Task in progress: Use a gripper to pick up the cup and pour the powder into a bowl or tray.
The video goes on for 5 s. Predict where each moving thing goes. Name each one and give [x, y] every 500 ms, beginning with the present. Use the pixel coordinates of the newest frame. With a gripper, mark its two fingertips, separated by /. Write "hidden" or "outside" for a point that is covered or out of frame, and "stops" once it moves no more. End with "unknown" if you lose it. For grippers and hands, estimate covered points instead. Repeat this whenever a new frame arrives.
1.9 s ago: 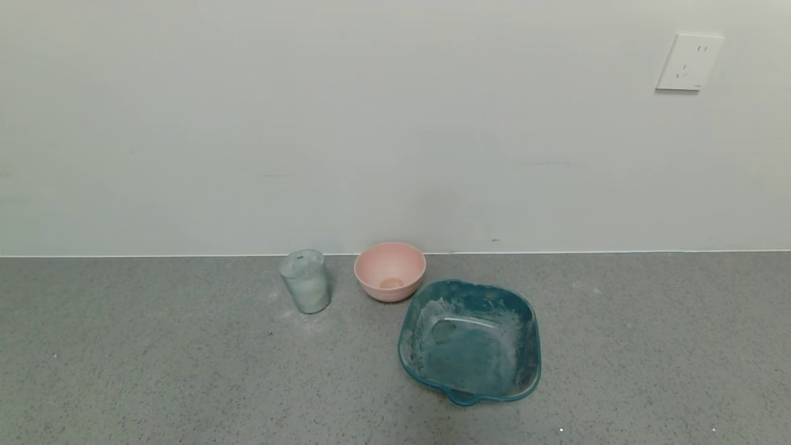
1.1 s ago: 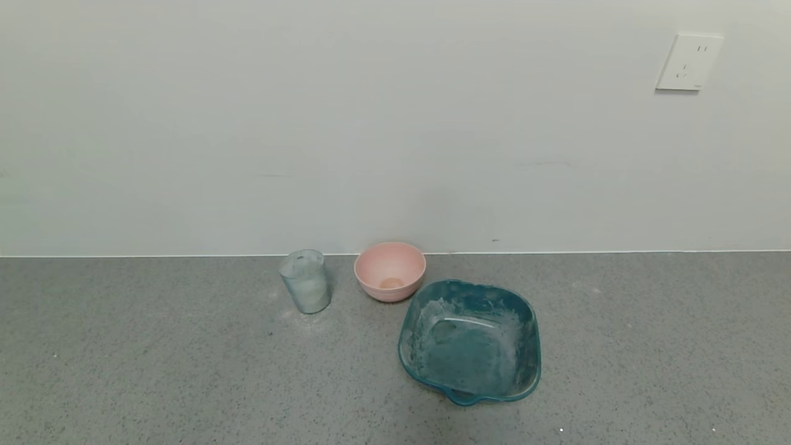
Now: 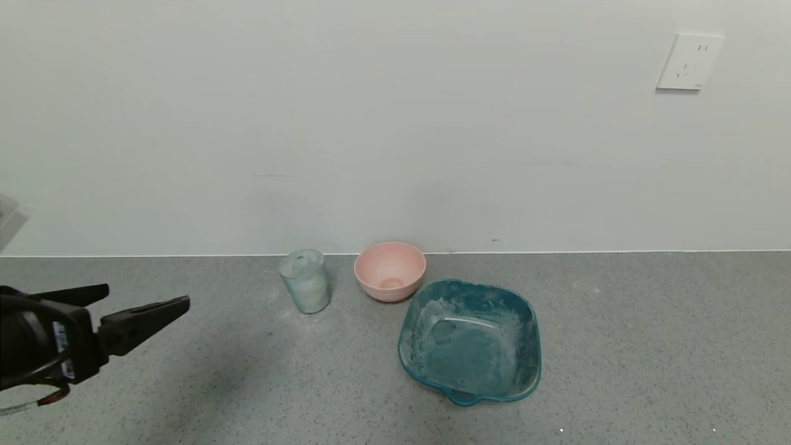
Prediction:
robot's left gripper: [101, 288]/[181, 297] [185, 305]/[248, 313] [231, 309]/[284, 319] [256, 307]/[304, 316] [267, 302]/[313, 310] [274, 290]/[319, 297] [281, 289]/[325, 295] [280, 284]/[325, 289] stops

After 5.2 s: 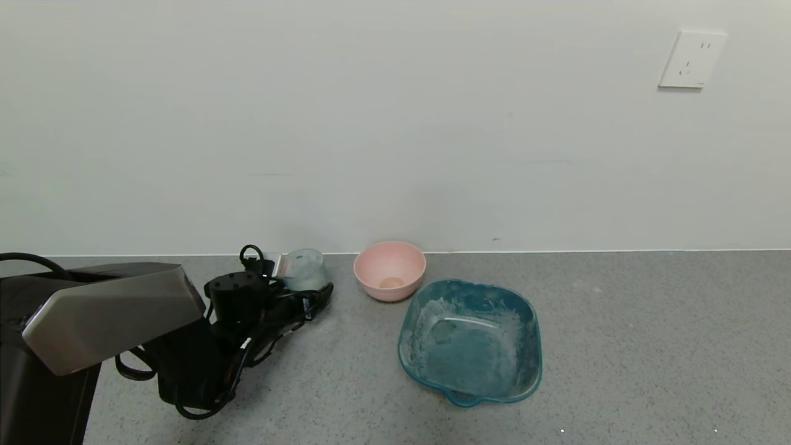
translucent cup with powder: [305, 282] [305, 281] [305, 281] [302, 280] [297, 268] [298, 250] [314, 233] [328, 227] [341, 221] [355, 225] [358, 226]
robot's left gripper: [285, 281]/[328, 284] [290, 281]/[323, 284] [290, 282]/[322, 284] [287, 282]/[320, 283] [279, 270]/[313, 273] [278, 251]/[315, 259] [291, 227]/[327, 242] [298, 214]/[333, 235] [311, 212]/[342, 238] [325, 215]/[351, 245] [336, 214]/[357, 247]

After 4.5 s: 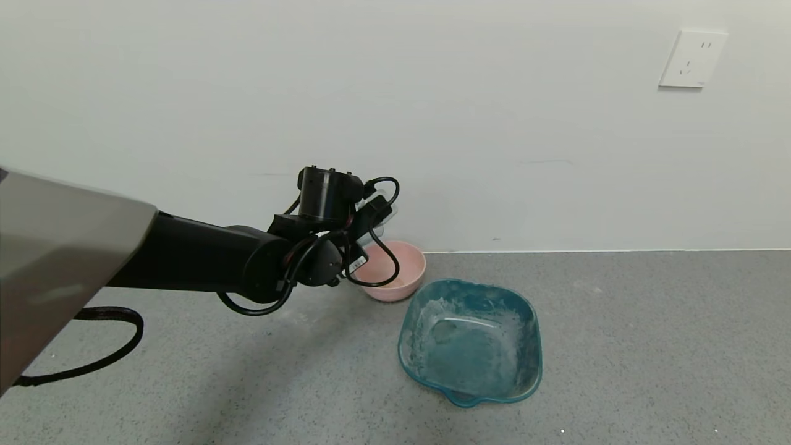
robot's left gripper: [326, 215]/[352, 245] [337, 215]/[357, 247] [342, 212]/[356, 247] [340, 209]/[350, 244] [338, 206]/[344, 243] [340, 207]/[343, 244] [346, 208]/[346, 245] [350, 207]/[347, 243] [354, 206]/[348, 242] stops

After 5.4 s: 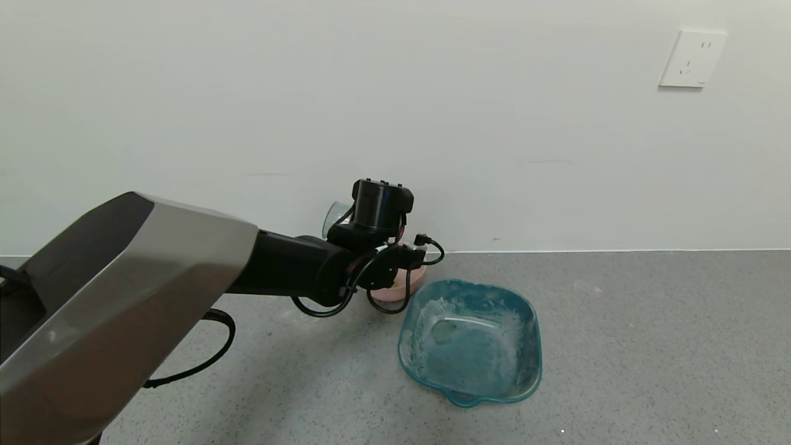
translucent cup with powder: [360, 230] [361, 230] [361, 231] [361, 232] [362, 234] [363, 234] [363, 234] [356, 242] [341, 245] [321, 246] [301, 251]
robot's left gripper: [359, 208]/[349, 243] [360, 207]/[349, 243] [360, 208]/[350, 244] [362, 210]/[351, 245] [362, 210]/[352, 245] [363, 211]/[352, 246] [364, 208]/[354, 244] [352, 220]/[350, 256] [332, 222]/[338, 258] [298, 223]/[312, 259] [268, 232]/[292, 265]

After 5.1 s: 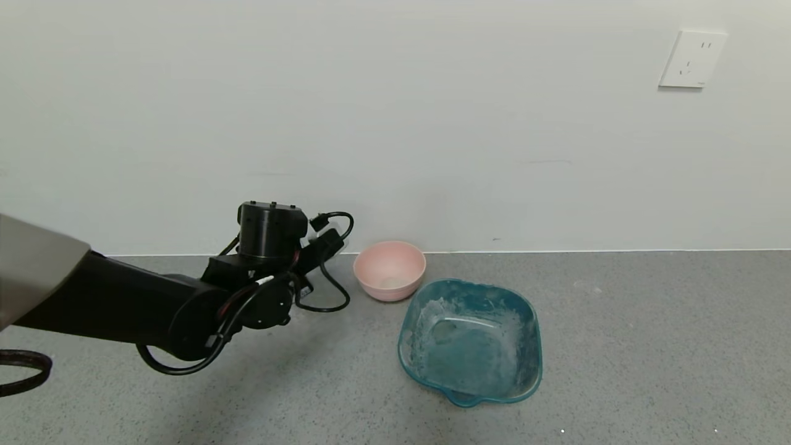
translucent cup with powder: [298, 252] [287, 262] [290, 260] [290, 257] [289, 263] [288, 271] [291, 280] [294, 291] [297, 294] [299, 299] [300, 301]
robot's left gripper: [267, 236]/[293, 268] [259, 258]/[291, 285] [267, 264]/[304, 281] [271, 256]/[310, 266] [263, 264]/[301, 270] [269, 273]/[305, 279] [274, 279]/[309, 284] [279, 290]/[312, 295] [282, 293]/[314, 297] [284, 298]/[316, 303] [283, 300]/[318, 305]

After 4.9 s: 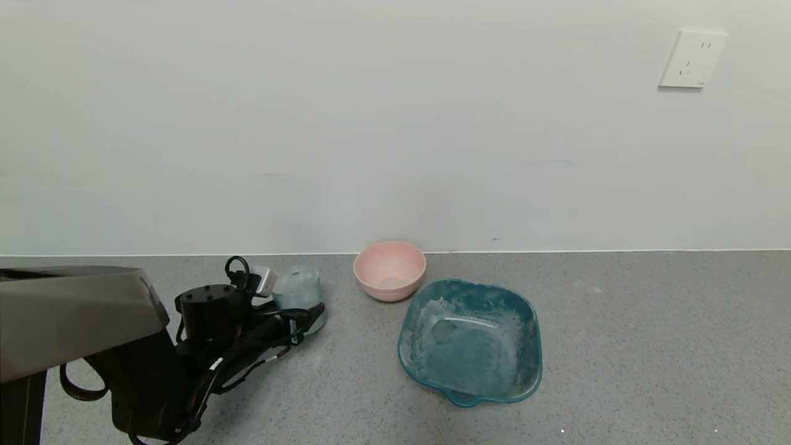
robot's left gripper: [284, 300]/[317, 305] [280, 300]/[320, 305] [272, 298]/[316, 304] [231, 278]/[284, 284] [126, 263]/[199, 265] outside/[88, 314] outside outside outside outside outside

